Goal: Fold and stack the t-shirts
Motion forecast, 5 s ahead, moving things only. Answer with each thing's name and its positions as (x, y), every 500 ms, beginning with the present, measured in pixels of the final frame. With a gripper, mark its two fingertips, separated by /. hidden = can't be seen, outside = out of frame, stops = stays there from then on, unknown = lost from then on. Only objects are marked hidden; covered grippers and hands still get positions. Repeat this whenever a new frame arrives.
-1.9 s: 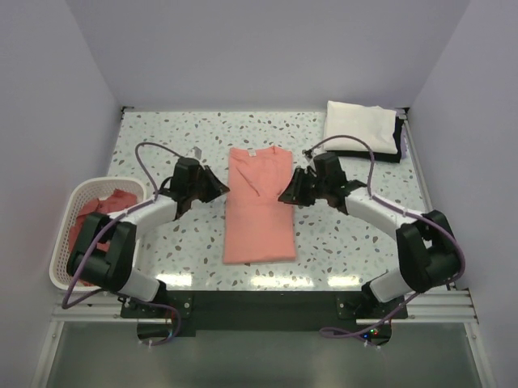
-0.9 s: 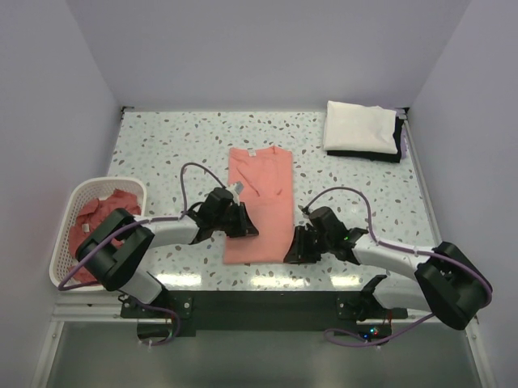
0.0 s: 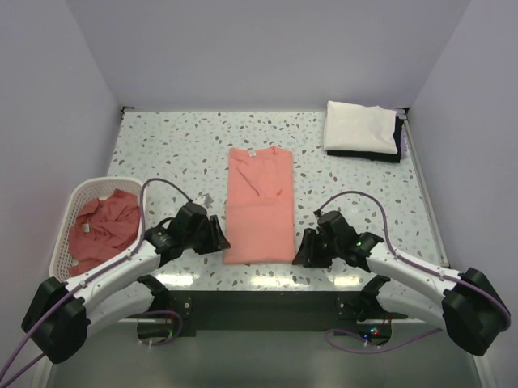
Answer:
salmon pink t-shirt: (260, 205) (260, 205) (260, 205) (260, 207) (261, 215) (262, 214) (263, 201) (260, 183) (254, 164) (243, 159) (236, 157)
robot's left gripper: (221, 246)/(229, 245) (218, 261)/(226, 259) (224, 261)/(230, 259) (230, 263)/(231, 262) (230, 272)/(231, 272) (234, 265)/(234, 265) (237, 225)/(238, 225) (232, 171)/(232, 170) (222, 148)/(222, 148) (214, 142)/(214, 142) (202, 144)/(202, 143)
robot's right gripper: (293, 263)/(302, 265) (290, 259)/(299, 261) (288, 257)/(296, 259) (291, 260)/(292, 260) (296, 264)/(296, 264) (300, 266)/(300, 266) (291, 219)/(291, 219) (286, 157)/(286, 157) (271, 130)/(271, 130) (266, 116)/(273, 122) (266, 133)/(274, 138)

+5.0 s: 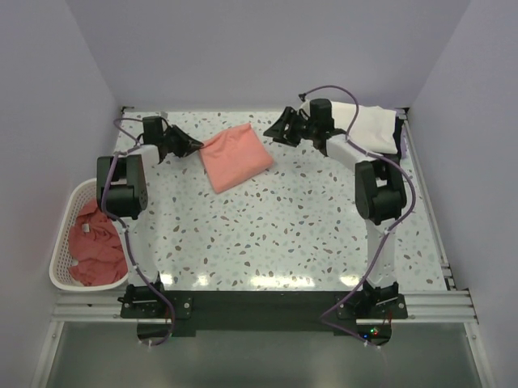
salmon pink t-shirt: (236, 157) (232, 156) (235, 156) (252, 168) (269, 202) (275, 220) (276, 220) stops
robot's left gripper: (201, 145)/(202, 144) (193, 149)/(197, 143) (181, 147)/(190, 136) (234, 165)/(243, 160) (254, 216)/(262, 215) (252, 218)/(261, 217) (250, 194)/(256, 192) (248, 186)/(252, 185) (261, 179)/(268, 177) (283, 230)/(288, 231) (286, 235)/(292, 236)
robot's right gripper: (264, 135)/(272, 139) (244, 157)/(251, 160) (246, 156)/(253, 159) (258, 168)/(266, 171) (278, 211)/(286, 215) (285, 214)/(295, 217) (290, 198)/(297, 201) (294, 190)/(299, 193) (300, 194)/(305, 198) (303, 222)/(309, 225) (309, 220)/(317, 224)

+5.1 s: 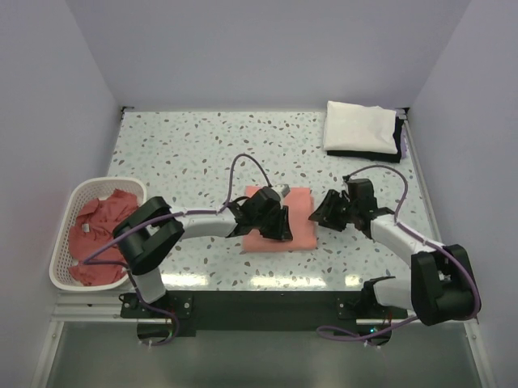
salmon pink t-shirt: (279, 219) (280, 221) (280, 221) (284, 208) (293, 178) (303, 149) (320, 131) (333, 121) (344, 114) (353, 112) (362, 121)
robot's left gripper: (286, 237)/(292, 238) (289, 239)/(294, 240) (288, 239)/(293, 240) (259, 207)/(266, 207) (229, 206)/(236, 207) (220, 209)/(227, 210) stops
robot's right gripper: (310, 218)/(318, 222) (309, 217)/(322, 222) (302, 215)/(310, 217) (309, 210)/(309, 210) (315, 159)/(315, 159) (322, 122)/(322, 122) (340, 102)/(340, 102) (346, 95)/(346, 95) (357, 87)/(357, 87) (371, 87)/(371, 87) (372, 94)/(400, 95)

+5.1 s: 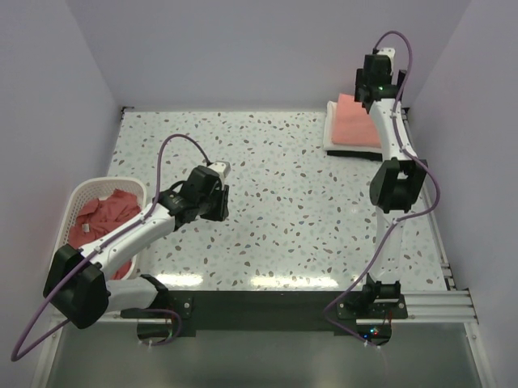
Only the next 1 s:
robot's right gripper: (369, 96)/(396, 97) (342, 127)/(370, 132) (300, 200)/(327, 201)

